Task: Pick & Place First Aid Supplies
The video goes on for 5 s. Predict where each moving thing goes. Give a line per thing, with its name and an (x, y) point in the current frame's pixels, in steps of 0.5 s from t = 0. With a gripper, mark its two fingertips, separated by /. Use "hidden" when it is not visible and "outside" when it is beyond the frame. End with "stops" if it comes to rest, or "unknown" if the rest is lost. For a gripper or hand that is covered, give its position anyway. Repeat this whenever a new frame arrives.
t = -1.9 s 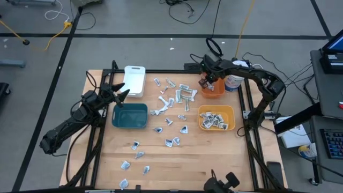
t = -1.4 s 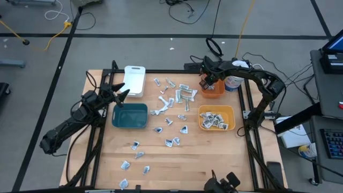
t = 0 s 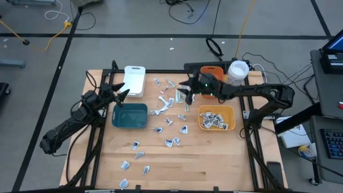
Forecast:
robot's left gripper: (125, 83)/(130, 89) (127, 86)/(130, 91) (130, 87)/(133, 92) (138, 76)/(143, 78) (144, 64)/(148, 65) (150, 69)/(154, 69) (154, 76)/(159, 75) (157, 79)/(160, 78) (156, 80)/(160, 80) stops
robot's right gripper: (177, 86)/(179, 81) (176, 92)/(178, 87) (176, 88)/(178, 83) (180, 82)/(181, 78) (184, 81)/(185, 76) (187, 77)/(188, 72) (187, 78)/(188, 72) (187, 81)/(187, 75) (187, 83)/(187, 77) (187, 86)/(187, 80) (187, 87)/(187, 81)

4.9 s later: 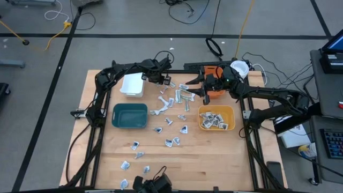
small white ointment sachet: (157, 81) hidden hidden hidden (165, 79) (173, 83) (180, 87) (180, 86) (182, 87) (184, 88) (190, 83)
robot's left gripper: (157, 81)/(160, 82) (155, 82)/(158, 83) (156, 84)/(157, 84) (160, 79)/(160, 79) (162, 79)/(162, 79) (176, 85)/(176, 85) (178, 86)/(178, 86) (178, 87)/(178, 87) (180, 88)/(180, 88) (178, 83)/(178, 85) (174, 79)/(177, 85)
robot's right gripper: (187, 87)/(187, 81) (187, 87)/(187, 81) (187, 85)/(187, 79) (187, 81)/(187, 76) (187, 78)/(187, 73) (183, 78)/(184, 73) (181, 85)/(182, 80) (181, 87)/(182, 82) (182, 86)/(182, 86) (183, 88)/(183, 88) (191, 82)/(191, 82)

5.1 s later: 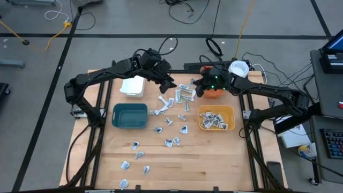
small white ointment sachet: (192, 81) (210, 87) stops
small white and red sachet: hidden hidden hidden (165, 90) (165, 90) hidden hidden hidden hidden (170, 80) (170, 85)
robot's left gripper: (174, 79)/(177, 85) (174, 80)/(176, 85) (172, 82)/(175, 87) (165, 75)/(170, 81) (159, 75)/(164, 80) (160, 84)/(165, 89) (162, 86)/(167, 91) (162, 91)/(165, 94) (160, 96)/(160, 96) (168, 83)/(168, 83) (171, 86)/(171, 86)
robot's right gripper: (193, 80)/(193, 80) (205, 73)/(205, 73) (208, 76)/(208, 76) (204, 75)/(209, 73) (195, 77)/(199, 73) (194, 76)/(199, 72) (191, 80)/(195, 76) (185, 84)/(187, 79) (185, 79)/(187, 73) stops

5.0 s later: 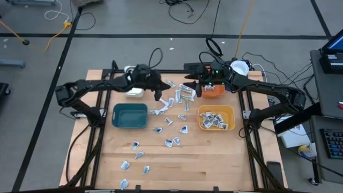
small white and red sachet: (170, 85) (175, 86) (176, 88) (176, 90) (176, 91) (193, 89) (208, 88) (210, 87) (210, 86) (206, 81) (206, 81)
robot's left gripper: (171, 86)/(171, 86) (175, 87)/(175, 87) (177, 90)/(177, 90) (177, 92)/(177, 92) (176, 92)/(176, 94) (174, 89)/(176, 95) (174, 88)/(176, 95) (173, 87)/(175, 92) (173, 87)/(175, 93) stops
robot's right gripper: (184, 81)/(185, 75) (180, 85)/(181, 79) (177, 87)/(178, 81) (176, 88)/(176, 86) (176, 89)/(176, 89) (188, 83)/(188, 83) (207, 74)/(207, 74) (209, 75)/(209, 75) (205, 76)/(209, 73) (193, 73)/(195, 69) (186, 81)/(187, 77)

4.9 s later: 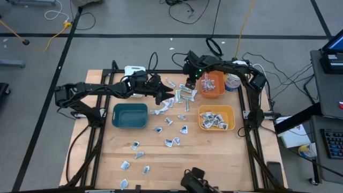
robot's right gripper: (187, 81)/(189, 77) (184, 84)/(186, 80) (186, 84)/(186, 81) (186, 85)/(186, 85) (188, 76)/(188, 76) (185, 76)/(186, 74) (185, 85)/(187, 82) (186, 84)/(186, 84) (190, 79)/(190, 79) (205, 76)/(206, 76) (205, 79)/(210, 75)

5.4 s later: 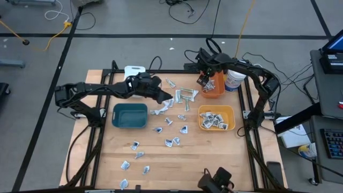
white printed packet: (171, 102) hidden hidden hidden hidden hidden hidden (169, 100) (176, 92) (179, 90) (180, 89)
robot's left gripper: (171, 95)/(173, 97) (167, 89)/(170, 90) (173, 99)/(176, 101) (172, 104)/(175, 106) (171, 105)/(173, 106) (171, 105)/(171, 105) (170, 100)/(170, 100) (163, 101)/(163, 101) (175, 91)/(175, 91) (178, 88)/(178, 88) (178, 89)/(178, 89)
robot's right gripper: (204, 77)/(208, 71) (203, 76)/(206, 70) (204, 74)/(208, 69) (206, 73)/(210, 68) (201, 77)/(204, 73) (200, 76)/(203, 72) (200, 76)/(202, 72) (195, 81)/(198, 77) (186, 80)/(187, 74) (184, 83)/(184, 78) (182, 88)/(181, 82)

